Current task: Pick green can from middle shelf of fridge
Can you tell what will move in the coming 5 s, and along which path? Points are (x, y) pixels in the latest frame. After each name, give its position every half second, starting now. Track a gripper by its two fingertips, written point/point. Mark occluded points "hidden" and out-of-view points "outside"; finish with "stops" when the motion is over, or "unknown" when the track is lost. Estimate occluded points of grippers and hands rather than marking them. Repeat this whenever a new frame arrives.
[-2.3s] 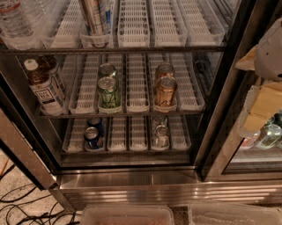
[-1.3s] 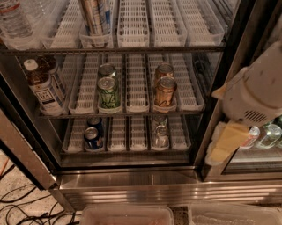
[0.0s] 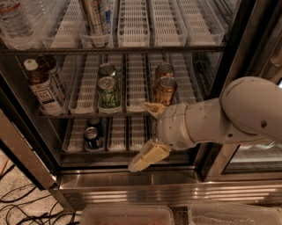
robot gripper: (130, 169)/(141, 105) (123, 163)/(143, 103) (116, 156)/(144, 102) (111, 152)/(145, 100) (111, 151)/(146, 100) (111, 148)/(148, 99) (111, 142)/(149, 96) (109, 134)/(148, 92) (104, 127)/(143, 92) (105, 124)/(141, 93) (109, 118)/(134, 96)

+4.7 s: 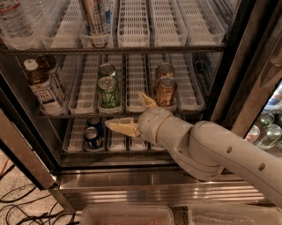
robot gripper: (106, 123)/(140, 93) (112, 116)/(132, 97) (119, 111)/(126, 102) (109, 117)/(131, 96) (103, 121)/(135, 92) (102, 116)/(127, 93) (100, 112)/(124, 90) (99, 107)/(123, 86) (98, 106)/(122, 85) (96, 106)/(120, 86) (93, 108)/(119, 87)

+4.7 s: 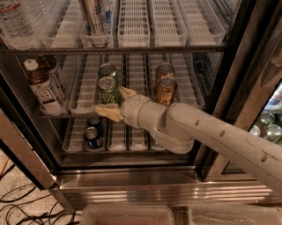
green soda can: (108, 93) (108, 93) (106, 93) (104, 92) (105, 92) (106, 93) (105, 92) (104, 91) (106, 91) (107, 90) (104, 89)
robot gripper: (95, 108)/(119, 87) (93, 108)/(118, 86) (91, 105)/(116, 85) (91, 101)/(114, 83) (93, 100)/(115, 84) (94, 100)/(116, 84) (94, 100)/(116, 83) (93, 99)/(115, 83) (95, 98)/(117, 82) (95, 97)/(118, 81) (91, 96)/(114, 80)

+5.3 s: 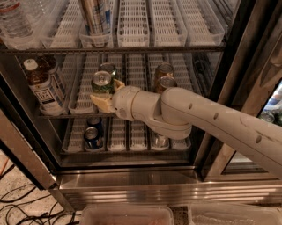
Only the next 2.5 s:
green soda can: (104, 89) (99, 88) (89, 84) (79, 89) (72, 95) (66, 101)
robot gripper: (91, 96)/(114, 80) (86, 95)/(109, 78) (76, 92)/(99, 72) (67, 98)/(89, 74) (58, 104)/(82, 79) (49, 111)/(77, 85)

